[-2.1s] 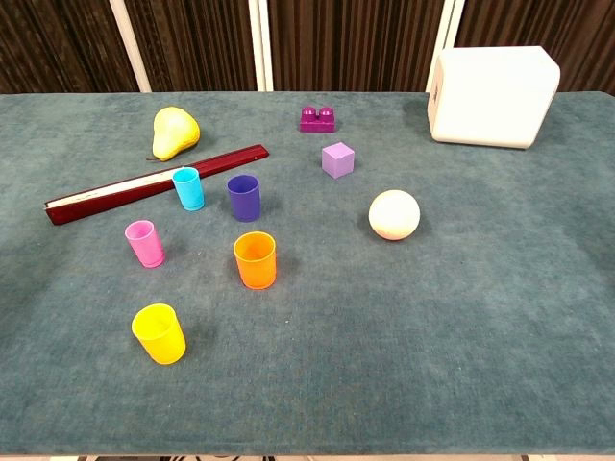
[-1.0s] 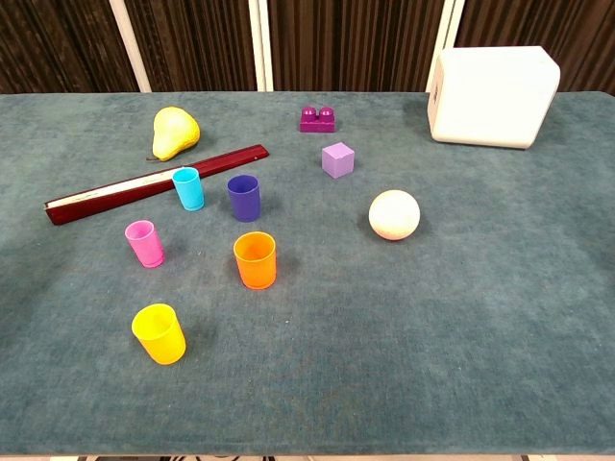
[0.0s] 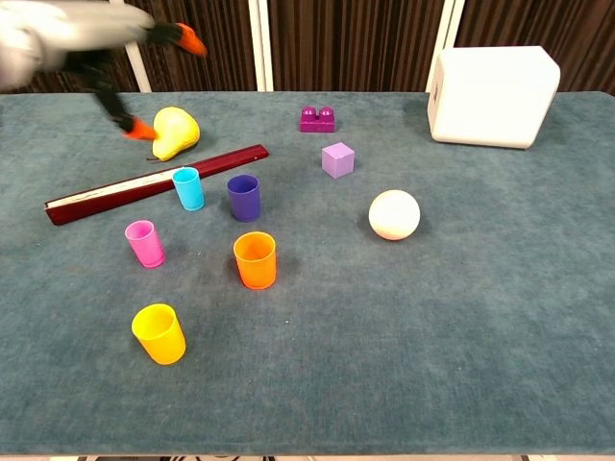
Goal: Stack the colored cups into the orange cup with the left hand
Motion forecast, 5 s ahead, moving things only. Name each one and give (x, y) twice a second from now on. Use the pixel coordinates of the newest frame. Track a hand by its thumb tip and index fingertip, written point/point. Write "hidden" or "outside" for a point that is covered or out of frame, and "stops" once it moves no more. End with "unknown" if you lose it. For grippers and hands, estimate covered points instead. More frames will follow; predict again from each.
dark blue cup: (244, 198) (244, 198) (244, 198) (244, 198) (249, 192) (258, 172) (256, 179) (256, 203) (254, 218) (251, 228) (253, 246)
left robot hand: (155, 134)/(204, 52) (214, 187)/(252, 127) (229, 206)/(261, 161) (238, 206)/(261, 178) (245, 198)/(265, 175) (252, 178)/(274, 155) (247, 185)/(276, 162) (246, 209)/(276, 186) (245, 225)/(274, 202) (242, 236)/(272, 213) (240, 243)/(288, 203)

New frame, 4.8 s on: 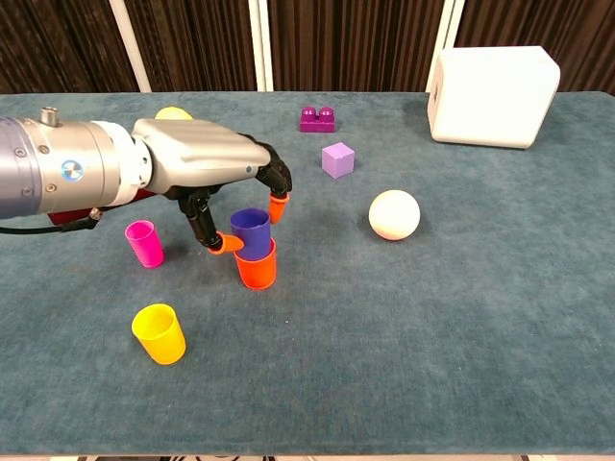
dark blue cup: (252, 236) (255, 256) stops
yellow cup: (160, 333) (160, 333) (160, 333) (160, 333) (160, 333) (160, 333) (160, 333) (160, 333) (157, 334) (161, 325) (193, 241)
left robot hand: (241, 244)/(274, 221) (233, 237)/(298, 178) (204, 218)/(276, 143) (131, 251)/(209, 196) (107, 311)/(199, 255) (109, 339)/(192, 288) (112, 343)/(184, 299) (119, 347)/(184, 306) (128, 344)/(179, 313) (140, 329)/(180, 308) (171, 243)/(206, 218)

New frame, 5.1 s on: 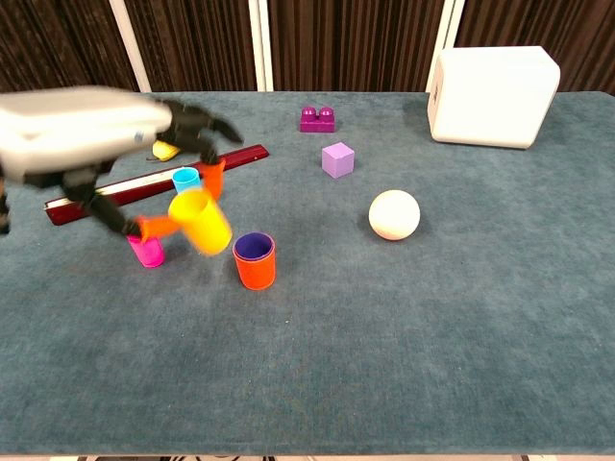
yellow cup: (201, 221) (252, 195) (255, 219) (248, 234) (254, 252) stops
left robot hand: (178, 223)/(212, 197) (234, 197)/(263, 174) (238, 220)/(267, 199) (232, 235)/(265, 213) (218, 236)/(280, 173) (215, 183)/(258, 134) (200, 170)/(230, 133) (187, 184)/(214, 154) (179, 191)/(202, 166) (178, 190)/(196, 169) (179, 187)/(195, 170)

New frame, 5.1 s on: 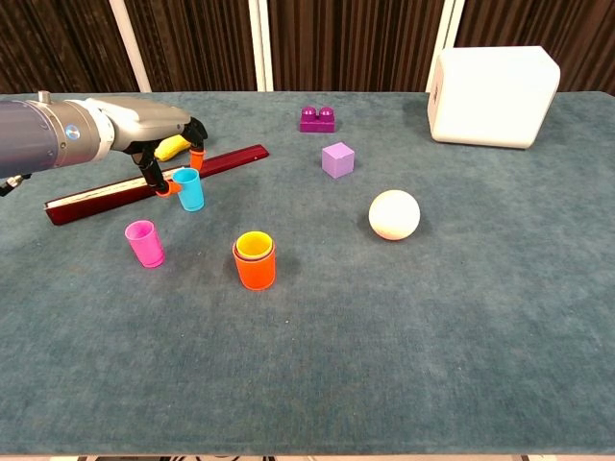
light blue cup: (188, 189) (205, 174) (250, 179) (262, 201) (258, 221) (254, 237) (250, 245) (254, 253) stops
left robot hand: (180, 186)/(195, 170) (196, 171)/(211, 154) (237, 177)/(259, 158) (246, 199)/(273, 179) (242, 220)/(270, 200) (237, 236)/(269, 214) (214, 232)/(259, 200) (177, 213)/(233, 163) (108, 225)/(160, 185) (107, 238)/(151, 204) (122, 244)/(157, 216)

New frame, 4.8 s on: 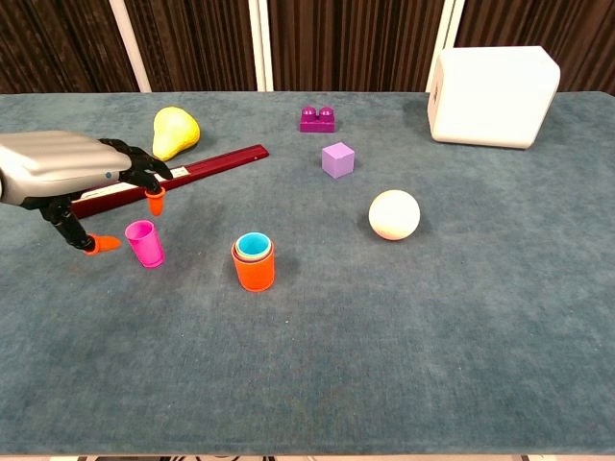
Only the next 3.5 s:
pink cup: (145, 243) (145, 243) (145, 243) (169, 222) (206, 198) (244, 192) (247, 212) (245, 227)
left robot hand: (119, 243)/(157, 213) (126, 245)/(159, 221) (128, 240)/(152, 225) (151, 217)/(175, 200) (189, 191)/(214, 175) (228, 185)/(254, 169) (231, 206)/(257, 190) (230, 221)/(256, 207)

